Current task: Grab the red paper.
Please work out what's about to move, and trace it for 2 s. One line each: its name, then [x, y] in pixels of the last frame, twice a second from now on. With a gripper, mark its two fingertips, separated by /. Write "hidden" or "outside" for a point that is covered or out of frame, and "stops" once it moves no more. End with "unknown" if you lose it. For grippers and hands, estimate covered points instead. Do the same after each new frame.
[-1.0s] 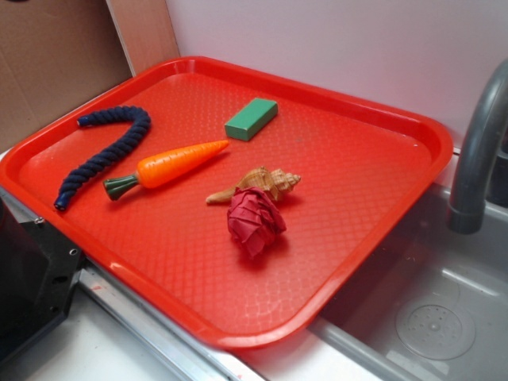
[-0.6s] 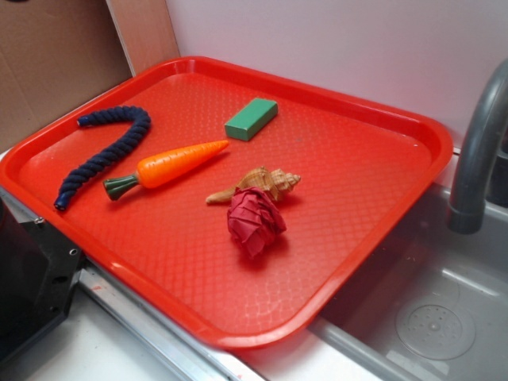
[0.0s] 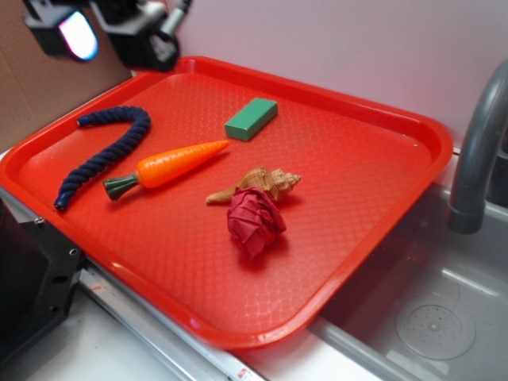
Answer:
crumpled red paper: [256, 221] [256, 221] [257, 223] [259, 228] [229, 182]
robot's right gripper: [105, 66]/[170, 71] [192, 143]/[256, 152] [242, 211]/[299, 233] [255, 229]/[304, 251] [232, 191]/[272, 214]

